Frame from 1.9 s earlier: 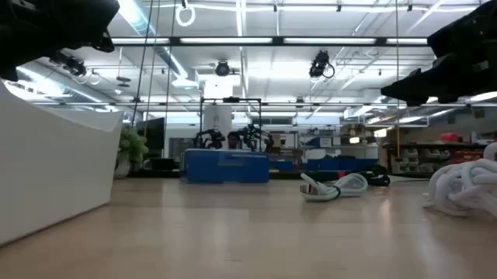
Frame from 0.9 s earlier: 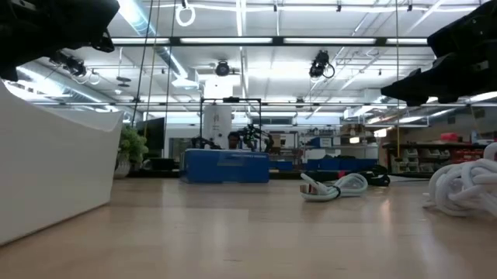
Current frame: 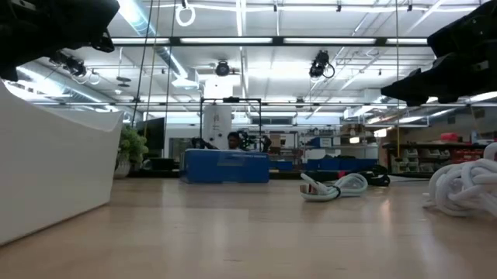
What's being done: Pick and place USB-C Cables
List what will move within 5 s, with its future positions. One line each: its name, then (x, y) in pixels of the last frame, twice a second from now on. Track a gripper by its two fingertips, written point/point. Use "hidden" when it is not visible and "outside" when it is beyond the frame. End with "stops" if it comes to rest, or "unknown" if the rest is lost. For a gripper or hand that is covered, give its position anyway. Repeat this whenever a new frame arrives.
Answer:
robot's left gripper: (120, 4)/(116, 2) (119, 1)/outside (121, 9)/(117, 5) (140, 68)/(140, 68) (96, 123)/(98, 118) (66, 144)/(69, 143) (66, 149)/(73, 150) (68, 157)/(80, 158) (72, 165)/(82, 166) (69, 172)/(75, 175) (76, 170)/(80, 172)

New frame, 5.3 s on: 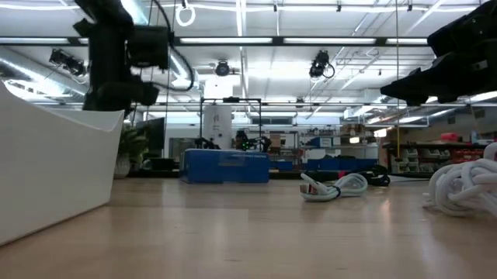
black looped cable: hidden (95, 28) (47, 27) (29, 50) hidden hidden hidden hidden hidden hidden hidden
robot's left gripper: (110, 148)/(113, 148) (149, 6)/outside outside outside outside outside (137, 13)/(63, 1) (250, 71)/(228, 70) (295, 144)/(300, 142) (315, 160)/(327, 159) (305, 184)/(314, 188)
robot's right gripper: (388, 87)/(379, 90) (388, 87)/(379, 90) (388, 87)/(379, 90) (388, 86)/(379, 89) (388, 84)/(379, 87) (388, 83)/(379, 86) (387, 80)/(378, 84) (387, 79)/(378, 82) (386, 73)/(377, 77) stops

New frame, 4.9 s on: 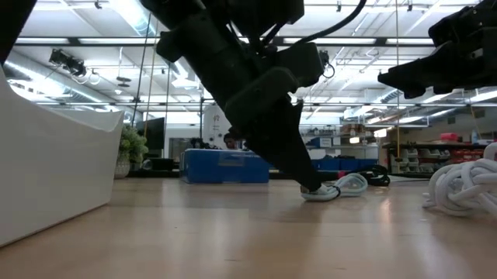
white cable with black tie: (334, 188) (338, 188) (364, 187) (360, 188) (367, 189) (374, 189) (378, 189) (380, 189) (379, 180) (329, 115) (134, 11)
robot's left gripper: (307, 182)/(316, 187) (305, 192)/(310, 197) (307, 194)/(307, 196) (293, 191)/(294, 192) (285, 192)/(286, 199) (313, 182)/(321, 183) (327, 168)/(336, 170) (332, 190)/(340, 196) (334, 191)/(337, 194) (314, 123)/(315, 123) outside

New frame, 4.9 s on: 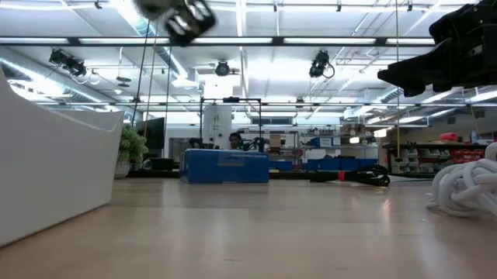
white cable with black tie: (162, 9) (25, 20) hidden hidden hidden hidden hidden hidden hidden hidden hidden
white knotted cable: (471, 185) (471, 185) (471, 185) (471, 185) (471, 185) (471, 185) (471, 185) (471, 185) (471, 185) (471, 185) (448, 185)
robot's left gripper: (154, 7)/outside (7, 23)/outside outside outside outside (93, 17)/outside (307, 16)/(291, 4) (429, 13)/(434, 4) (474, 105)/(495, 108) outside (381, 164)/(389, 193)
robot's right gripper: (385, 70)/(377, 74) (385, 69)/(377, 73) (385, 65)/(377, 70) (385, 65)/(377, 69) (385, 64)/(377, 69) (385, 64)/(377, 69) (385, 63)/(377, 68) (385, 63)/(377, 68) (385, 62)/(377, 67) (385, 61)/(376, 66) (384, 58)/(376, 63)

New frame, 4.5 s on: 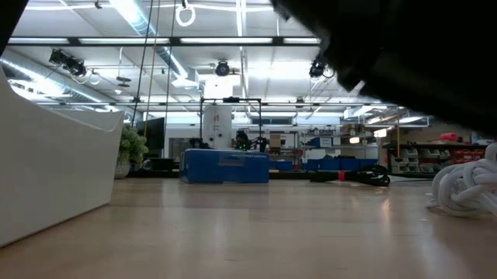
white knotted cable: (471, 185) (448, 185) (425, 185) (397, 172) (353, 108) (281, 63) (168, 45) (54, 27) hidden hidden hidden
white plastic bin: (53, 167) (53, 167) (53, 167) (53, 167) (53, 167) (53, 167) (53, 167) (53, 167) (48, 164) (44, 163) (43, 163)
robot's left gripper: outside (381, 164)/(389, 193) (405, 154)/(399, 184) (415, 189)/(405, 214) (406, 146)/(406, 148) (293, 28)/(289, 26) (187, 2)/outside outside outside outside outside

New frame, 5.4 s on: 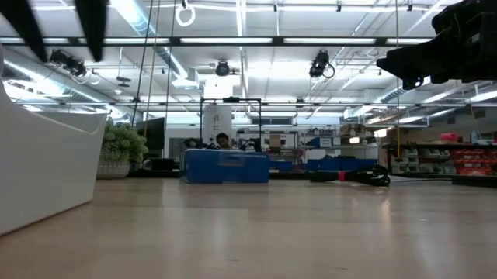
robot's left gripper: (94, 61)/(41, 61) (208, 70)/(181, 72) (294, 75)/(289, 79) (324, 79)/(329, 79) (336, 117)/(344, 119) (351, 139)/(361, 139) (366, 146)/(375, 145) (364, 146)/(374, 147) (371, 162)/(380, 163) (375, 164)/(382, 167) (365, 172)/(370, 181)

